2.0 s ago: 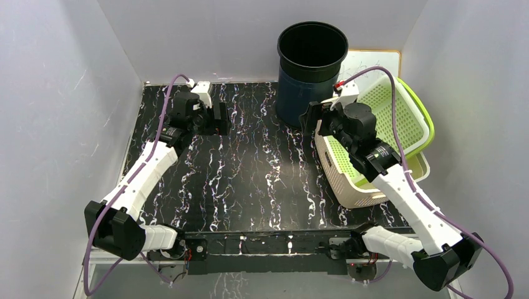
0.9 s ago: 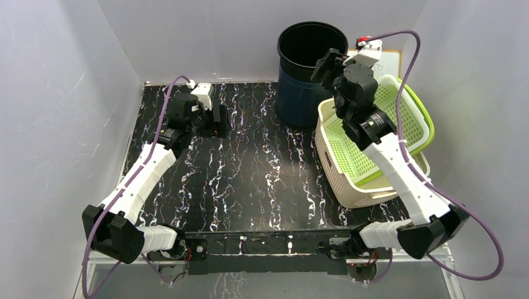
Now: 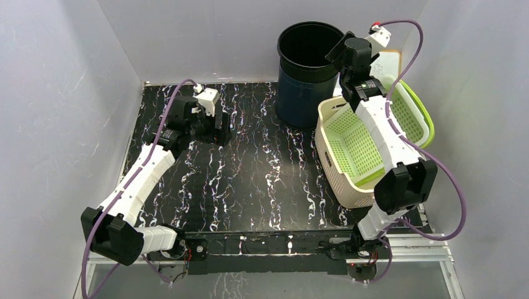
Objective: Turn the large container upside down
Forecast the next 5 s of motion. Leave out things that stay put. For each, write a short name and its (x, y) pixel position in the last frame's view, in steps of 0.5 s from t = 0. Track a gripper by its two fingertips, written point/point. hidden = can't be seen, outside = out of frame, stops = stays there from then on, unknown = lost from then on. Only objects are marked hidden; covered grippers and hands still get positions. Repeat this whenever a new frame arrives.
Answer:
black ribbed bucket: (308, 71) (308, 71) (306, 72) (306, 60) (317, 21) (303, 33) (276, 87) (235, 136) (232, 140) (229, 146) (217, 139)
robot's left gripper: (209, 130)/(232, 136) (208, 133)/(231, 140) (206, 137)/(229, 144) (204, 139)/(227, 147) (203, 139)/(226, 146) (187, 130)/(214, 133) (157, 90)/(189, 85) (156, 96)/(188, 91) (149, 99)/(182, 95) (149, 107)/(181, 104) (151, 111)/(183, 107)
robot's right gripper: (336, 49)/(350, 60) (340, 53)/(353, 63) (341, 56)/(343, 57) (339, 56)/(342, 58) (361, 20)/(363, 21) outside (316, 65)/(317, 65) (261, 108)/(264, 107) (256, 112)/(259, 110) (243, 134)/(246, 133) (239, 154)/(244, 151)

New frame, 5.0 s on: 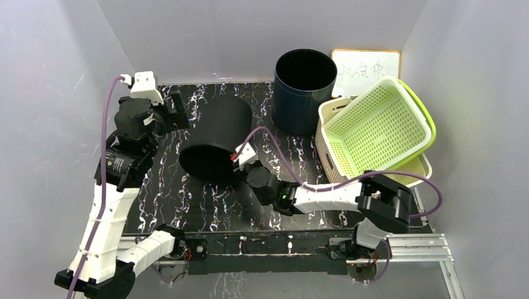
black ribbed bucket: (217, 139) (215, 140) (215, 140) (216, 140) (217, 140) (219, 141) (218, 142) (217, 141) (222, 136) (201, 135) (181, 128)
robot's left gripper: (151, 111)/(183, 107) (152, 113)/(184, 109) (164, 130)/(193, 127) (174, 139)/(201, 136) (181, 146)/(206, 141) (185, 148)/(209, 143) (184, 151)/(208, 146) (184, 153)/(208, 147) (180, 160)/(205, 156) (161, 145)/(190, 140) (155, 143)/(185, 139)
robot's right gripper: (240, 158)/(244, 155) (239, 172)/(254, 162) (235, 157)/(261, 143) (224, 162)/(243, 158) (219, 165)/(232, 168) (219, 162)/(230, 171) (218, 149)/(223, 160) (225, 143)/(227, 148) (244, 137)/(244, 139) (214, 131)/(213, 132) (213, 148)/(213, 149)

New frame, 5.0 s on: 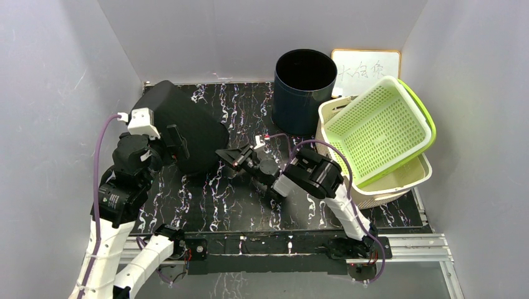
black ribbed bucket: (180, 127) (193, 130) (200, 131) (196, 127) (170, 111) (169, 110) (168, 109) (159, 100) (147, 82) (149, 77) (149, 77)
robot's left gripper: (155, 143)/(185, 139) (157, 146)/(186, 142) (159, 148)/(188, 144) (158, 150)/(187, 145) (153, 138)/(183, 137) (172, 146)/(200, 143) (189, 151)/(213, 144) (175, 140)/(197, 131) (163, 120)/(183, 112) (168, 118)/(188, 110) (166, 116)/(189, 109)
robot's right gripper: (217, 150)/(217, 151) (227, 157)/(229, 160) (233, 157)/(240, 163) (228, 158)/(239, 162) (187, 138)/(200, 138) (214, 136)/(231, 133) (235, 125)/(260, 122) (251, 116)/(276, 113) (255, 116)/(281, 113) (259, 119)/(285, 113) (258, 78)/(285, 72)

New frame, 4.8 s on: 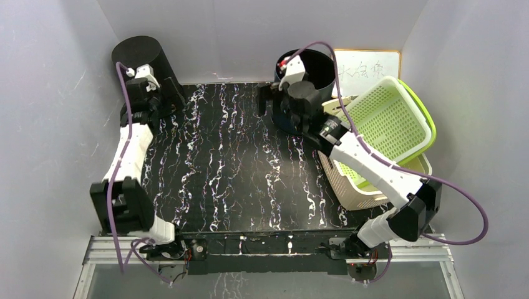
large dark blue container: (303, 93) (303, 93) (303, 93) (303, 93) (303, 93) (263, 103) (219, 130) (203, 136) (198, 138) (201, 141) (205, 142)
robot's left gripper: (161, 107)/(183, 99) (177, 140)/(201, 135) (176, 150)/(200, 145) (176, 152)/(200, 148) (173, 154)/(198, 150) (158, 154)/(185, 147) (138, 151)/(165, 138) (133, 153)/(161, 140) (136, 158)/(164, 145) (140, 155)/(165, 140) (151, 145)/(173, 129)
robot's right gripper: (256, 96)/(284, 89) (266, 81)/(279, 78) (267, 85)/(281, 80) (273, 87)/(287, 81) (277, 83)/(279, 82) (252, 81)/(254, 80) (208, 118)/(209, 117) (215, 116)/(216, 116) (222, 117)/(222, 117) (228, 123)/(228, 124) (231, 127)/(232, 128)

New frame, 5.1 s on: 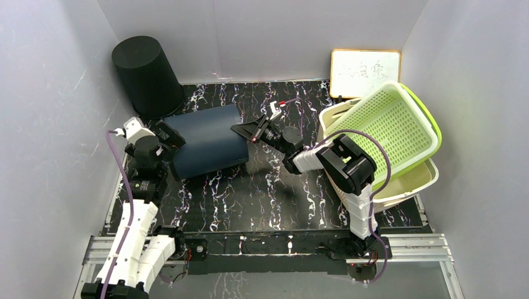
large dark blue container: (206, 142) (208, 141) (211, 137) (217, 129) (221, 119) (224, 110) (227, 106) (231, 107) (214, 110) (172, 111) (163, 110)
robot's left gripper: (154, 145)/(175, 130) (168, 134)/(186, 120) (170, 132)/(188, 118) (178, 119)/(197, 106) (190, 108)/(213, 97) (210, 89)/(235, 82) (238, 90)/(262, 87) (237, 91)/(262, 89) (229, 92)/(254, 90) (213, 93)/(239, 89) (212, 97)/(239, 94)
robot's right gripper: (233, 127)/(233, 128) (234, 127)/(236, 128) (235, 119)/(244, 121) (241, 115)/(250, 117) (248, 110)/(256, 112) (260, 105)/(270, 108) (263, 138)/(273, 141) (263, 138)/(273, 141) stops

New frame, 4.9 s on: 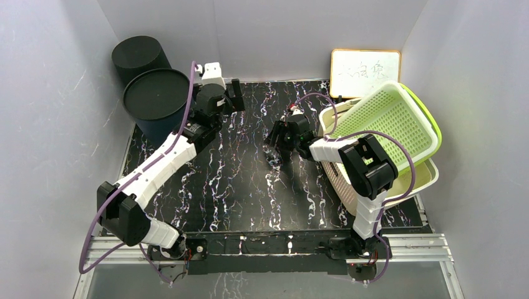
large dark blue container: (163, 110) (163, 110) (158, 110) (131, 122) stops
robot's left gripper: (212, 97)/(238, 94) (219, 98)/(244, 99) (192, 104)/(216, 99) (165, 120)/(188, 111) (190, 112)/(215, 109) (209, 140)/(234, 142) (212, 144)/(236, 148) (216, 145)/(240, 149) (216, 148)/(239, 152) stops
robot's right gripper: (265, 141)/(275, 143) (263, 130)/(283, 132) (266, 128)/(287, 129) (267, 132)/(288, 131) (280, 120)/(302, 120) (313, 97)/(343, 98) (340, 97)/(370, 106) (351, 98)/(374, 107) (364, 98)/(369, 101) (375, 86)/(377, 87) (359, 85)/(378, 95)

